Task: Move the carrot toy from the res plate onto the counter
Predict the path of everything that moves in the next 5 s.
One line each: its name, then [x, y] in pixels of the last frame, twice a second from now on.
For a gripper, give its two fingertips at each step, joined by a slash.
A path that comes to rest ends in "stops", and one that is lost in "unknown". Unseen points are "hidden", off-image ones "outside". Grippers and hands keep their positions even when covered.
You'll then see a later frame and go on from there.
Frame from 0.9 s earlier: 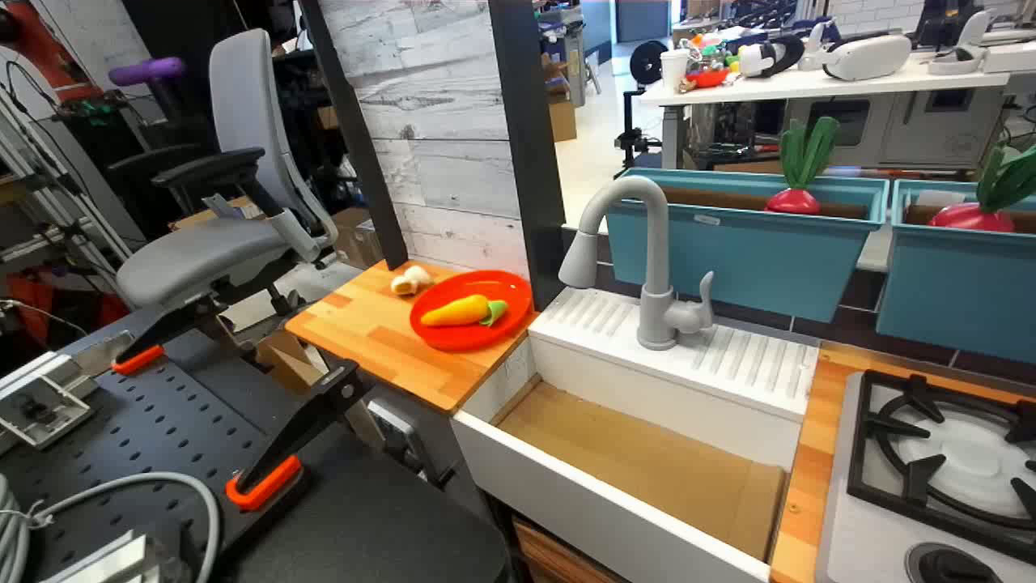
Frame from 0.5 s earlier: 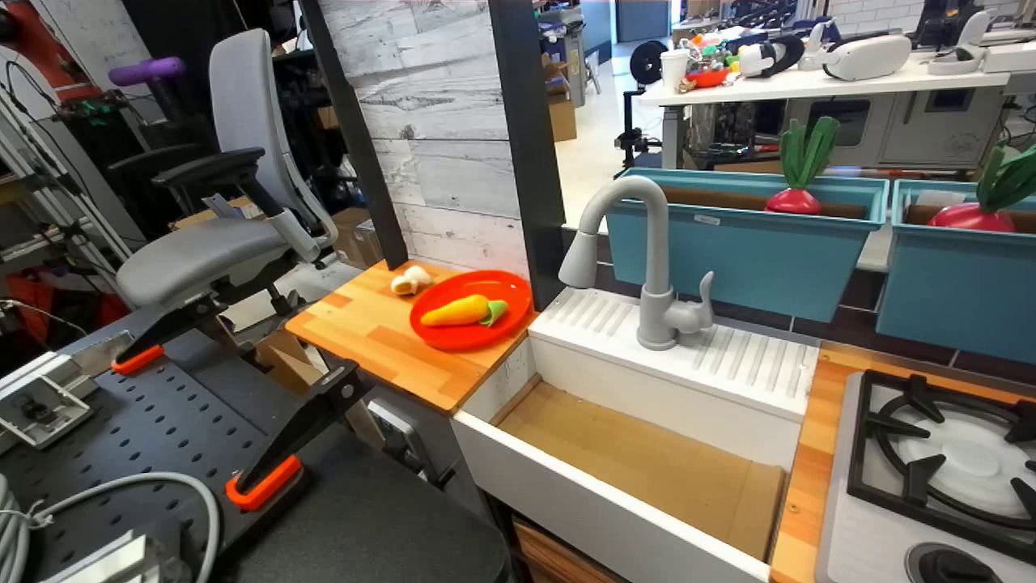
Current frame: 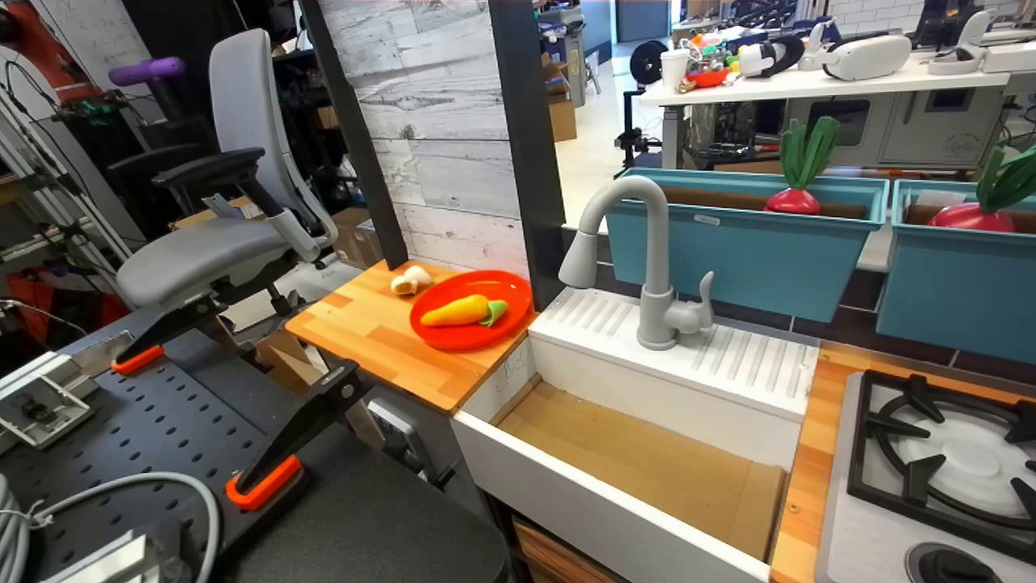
gripper: outside outside outside outside outside outside [312, 91]/[275, 88] [386, 200]/[355, 183] [434, 263]/[407, 241] [463, 297]/[436, 276] [468, 321]/[445, 304]

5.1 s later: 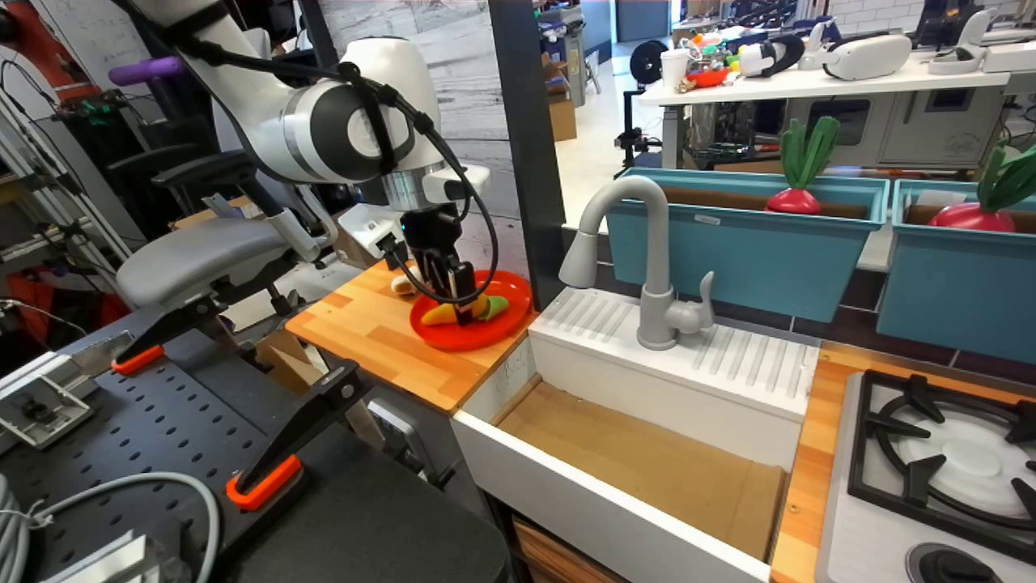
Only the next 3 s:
orange carrot toy: [465, 309] [464, 296] [442, 251] [384, 228] [355, 256] [357, 284] [363, 295]
gripper: [466, 324]/[447, 309] [457, 311]/[453, 308] [440, 260]/[436, 259] [381, 237]/[377, 237] [352, 265]/[347, 266] [355, 296]/[351, 296] [370, 293]/[346, 297]

